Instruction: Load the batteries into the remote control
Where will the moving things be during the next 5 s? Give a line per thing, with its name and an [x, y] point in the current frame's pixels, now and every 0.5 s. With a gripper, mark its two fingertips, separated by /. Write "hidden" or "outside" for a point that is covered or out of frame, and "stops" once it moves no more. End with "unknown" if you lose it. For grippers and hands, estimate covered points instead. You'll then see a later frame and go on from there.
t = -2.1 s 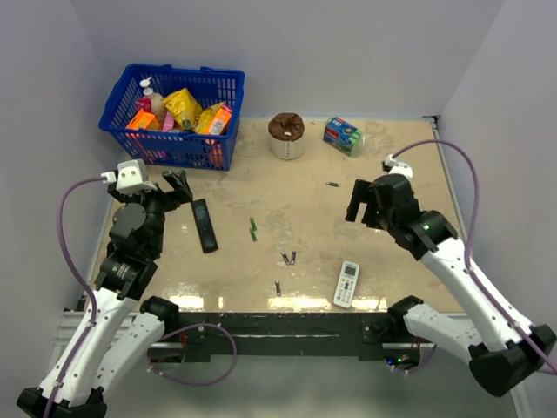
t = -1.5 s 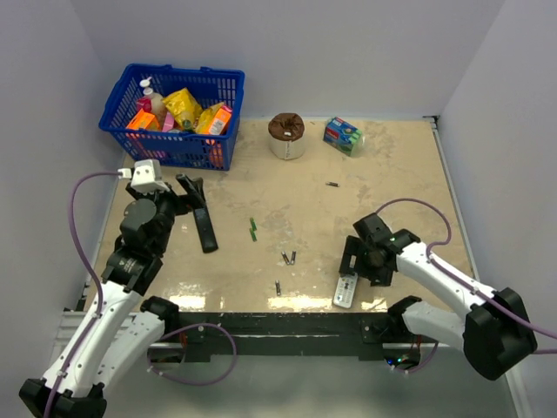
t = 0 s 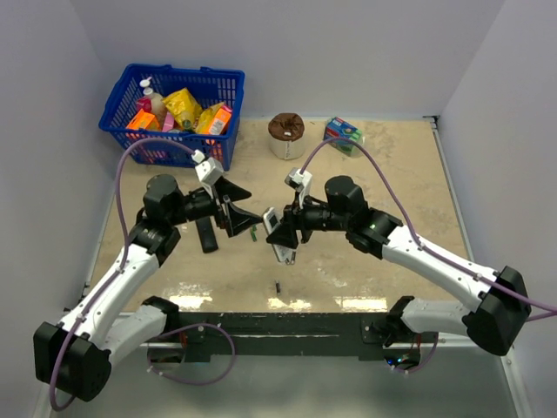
white remote control: [277, 235] [269, 230] [261, 225] [260, 220] [254, 205] [250, 200] [251, 207] [250, 207] [269, 198] [280, 189] [285, 184]
grey battery cover: hidden hidden hidden hidden [252, 209] [253, 213] [254, 220] [252, 220] [265, 211] [272, 200] [276, 193]
robot's left gripper: [251, 195]/[262, 217] [260, 194]/[264, 220] [262, 199]/[263, 222] [262, 202]/[262, 216] [245, 170]/[256, 170] [241, 187]/[255, 185] [244, 192]/[259, 190] [244, 192]/[259, 190] [225, 174]/[250, 182] [256, 190]/[275, 208] [271, 189]/[285, 202]
robot's right gripper: [268, 238]/[275, 227] [258, 236]/[261, 223] [255, 230]/[257, 215] [253, 228]/[255, 212] [263, 212]/[276, 194] [261, 214]/[275, 200] [246, 212]/[258, 202] [250, 207]/[251, 206] [270, 196]/[272, 197] [282, 181]/[284, 184] [286, 179]/[288, 181]

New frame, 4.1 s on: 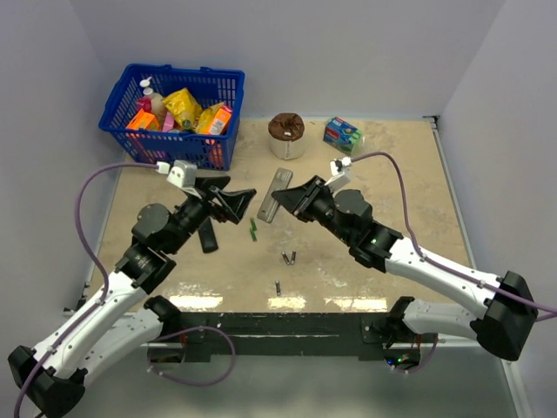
white remote control: [275, 195] [281, 186] [285, 186] [285, 193] [286, 200] [286, 194] [285, 187] [284, 180] [280, 183] [282, 181] [277, 182]
grey battery cover: [269, 207] [274, 197] [275, 194] [274, 198] [273, 202] [273, 196] [271, 189] [270, 182] [266, 183] [267, 178] [262, 178]
robot's left gripper: [230, 177]/[254, 189] [259, 191]/[277, 208] [273, 190]/[284, 201] [267, 184]/[278, 198] [272, 194]/[276, 215] [273, 201]/[273, 222] [254, 181]/[267, 216] [221, 176]/[247, 190] [248, 177]/[264, 185] [262, 175]/[268, 180] [266, 173]/[269, 176]
robot's right gripper: [275, 193]/[277, 194] [284, 180]/[286, 183] [285, 179]/[287, 182] [284, 175]/[301, 182] [297, 200]/[309, 186] [298, 223]/[298, 218] [294, 219]/[294, 214] [288, 189]/[288, 187] [281, 194]/[281, 193] [285, 190]/[285, 189] [280, 194]/[280, 192]

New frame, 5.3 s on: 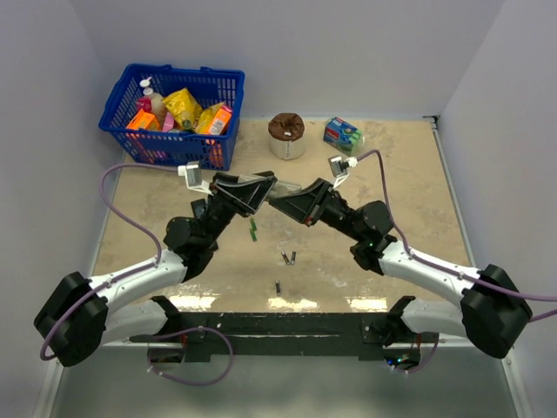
white remote control: [270, 186] [266, 187] [263, 180] [264, 190] [267, 199] [265, 200] [267, 183] [263, 174] [261, 176] [259, 174] [257, 171]
grey battery cover: [255, 182] [252, 183] [249, 173] [253, 181] [257, 188] [256, 189] [261, 171] [260, 161] [257, 163] stops
robot's left gripper: [272, 172]/[275, 176] [271, 174]/[273, 177] [268, 163]/[272, 170] [277, 181]/[280, 189] [282, 192]/[283, 200] [279, 184]/[282, 204] [263, 179]/[272, 204] [269, 178]/[275, 197] [277, 181]/[280, 193] [275, 186]/[278, 198] [273, 181]/[275, 194]
robot's right gripper: [270, 200]/[270, 199] [268, 202]/[269, 198] [268, 209]/[277, 187] [275, 223]/[278, 208] [277, 228]/[277, 218] [276, 228]/[276, 221] [270, 215]/[270, 209] [266, 208]/[266, 202] [263, 209]/[263, 203] [261, 205]/[261, 199] [258, 204]/[258, 199]

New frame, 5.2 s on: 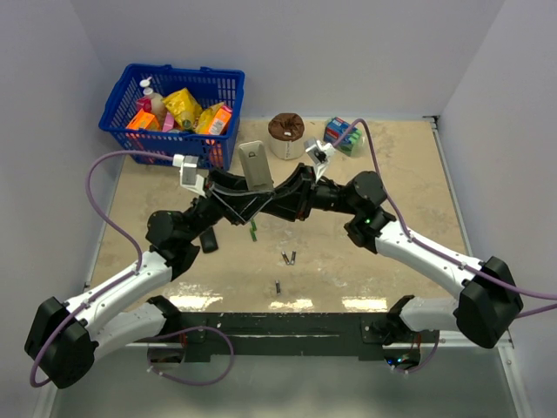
white remote control: [257, 171] [256, 173] [247, 173] [232, 171] [223, 174] [227, 183] [231, 191] stops
grey battery cover: [254, 159] [253, 161] [244, 161] [231, 160] [224, 164] [228, 173] [232, 181] stops
robot's left gripper: [272, 181]/[274, 191] [272, 183]/[273, 191] [270, 187]/[271, 191] [257, 181]/[261, 186] [225, 187]/[232, 189] [234, 196]/[241, 200] stops
robot's right gripper: [258, 205]/[258, 200] [257, 207]/[257, 201] [258, 207]/[257, 202] [265, 207]/[272, 191] [256, 171]/[274, 168] [231, 176]/[248, 182] [240, 175]/[250, 182] [239, 172]/[247, 178] [235, 177]/[242, 182] [239, 182]/[243, 186] [239, 175]/[242, 178]

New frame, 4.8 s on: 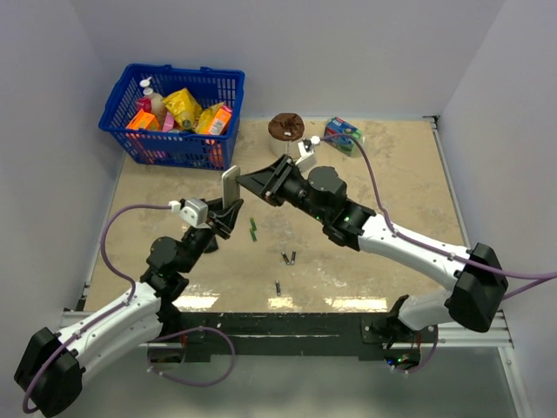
white remote control: [231, 191] [234, 187] [239, 183] [246, 186] [247, 187] [247, 186] [245, 185] [245, 187] [246, 194] [248, 199] [258, 212]
grey battery cover: [232, 181] [236, 177] [242, 173] [250, 177] [251, 178] [250, 177] [248, 176] [248, 178] [250, 186] [252, 191] [262, 204]
robot's left gripper: [235, 194]/[241, 198] [237, 195]/[243, 199] [245, 193]/[251, 197] [249, 195]/[255, 200] [250, 196]/[255, 201] [250, 195]/[256, 200] [249, 195]/[255, 200] [247, 196]/[253, 201] [247, 204]/[253, 208] [247, 206]/[253, 210] [259, 222]/[264, 226]
robot's right gripper: [239, 177]/[242, 181] [239, 176]/[244, 179] [263, 194]/[274, 169] [249, 208]/[252, 182] [251, 200]/[256, 172] [249, 201]/[254, 173] [248, 199]/[251, 172] [248, 186]/[249, 177] [251, 189]/[251, 188] [254, 194]/[254, 193] [264, 201]/[264, 201]

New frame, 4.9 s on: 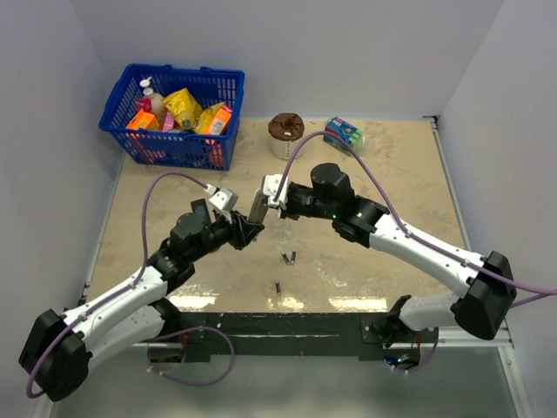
white remote control: [258, 211] [265, 218] [267, 220] [268, 220] [268, 220] [268, 222] [266, 222] [241, 206] [232, 203] [223, 200] [231, 209]
grey battery cover: [261, 203] [269, 212] [271, 213] [273, 214] [273, 214] [274, 215] [282, 216] hidden hidden hidden [339, 190]
robot's left gripper: [258, 221]/[263, 225] [264, 231]/[268, 234] [265, 233]/[270, 236] [266, 233]/[270, 236] [266, 233]/[271, 236] [265, 235]/[269, 238] [263, 234]/[267, 238] [241, 218]/[247, 220] [235, 213]/[241, 216] [225, 210]/[231, 213] [236, 218]/[241, 221]
robot's right gripper: [262, 200]/[263, 200] [274, 205]/[275, 202] [277, 213]/[280, 203] [281, 219]/[283, 209] [277, 217]/[278, 208] [278, 213]/[278, 213] [290, 207]/[290, 207] [310, 211]/[311, 211] [318, 204]/[326, 199] [303, 215]/[323, 209] [282, 243]/[292, 238]

